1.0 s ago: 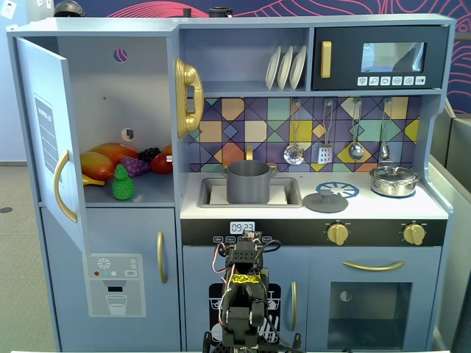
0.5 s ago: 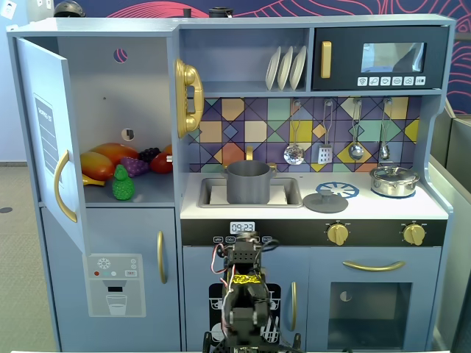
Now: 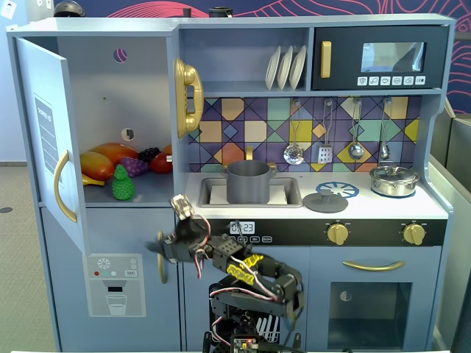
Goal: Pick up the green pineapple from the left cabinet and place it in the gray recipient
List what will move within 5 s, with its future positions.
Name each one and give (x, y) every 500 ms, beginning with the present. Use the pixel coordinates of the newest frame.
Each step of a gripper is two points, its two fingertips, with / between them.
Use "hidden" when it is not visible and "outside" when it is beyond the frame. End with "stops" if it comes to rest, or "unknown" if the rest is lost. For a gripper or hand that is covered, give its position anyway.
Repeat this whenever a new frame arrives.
green toy pineapple: (123, 184) (123, 184) (123, 184) (123, 184) (123, 183) (127, 179) (137, 174) hidden hidden hidden hidden
black robot gripper: (145, 246)/(149, 243) (123, 204)/(149, 194) (117, 193)/(147, 181) (111, 191)/(140, 180) (106, 188)/(133, 179) (115, 183)/(133, 178) (137, 179)/(156, 172) (191, 166)/(209, 163) (236, 155)/(253, 155) (241, 153)/(261, 153) (232, 161)/(260, 160)

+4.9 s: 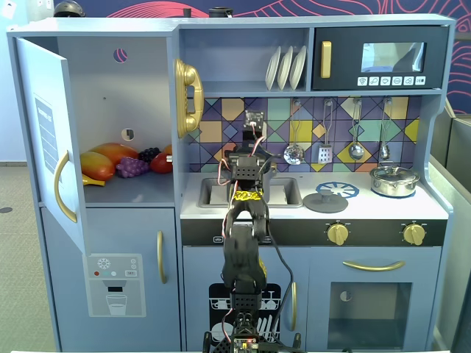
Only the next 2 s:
black robot gripper: (233, 153)/(262, 152) (232, 198)/(253, 196) (244, 244)/(251, 244) (244, 246)/(250, 246) (245, 248)/(250, 248)

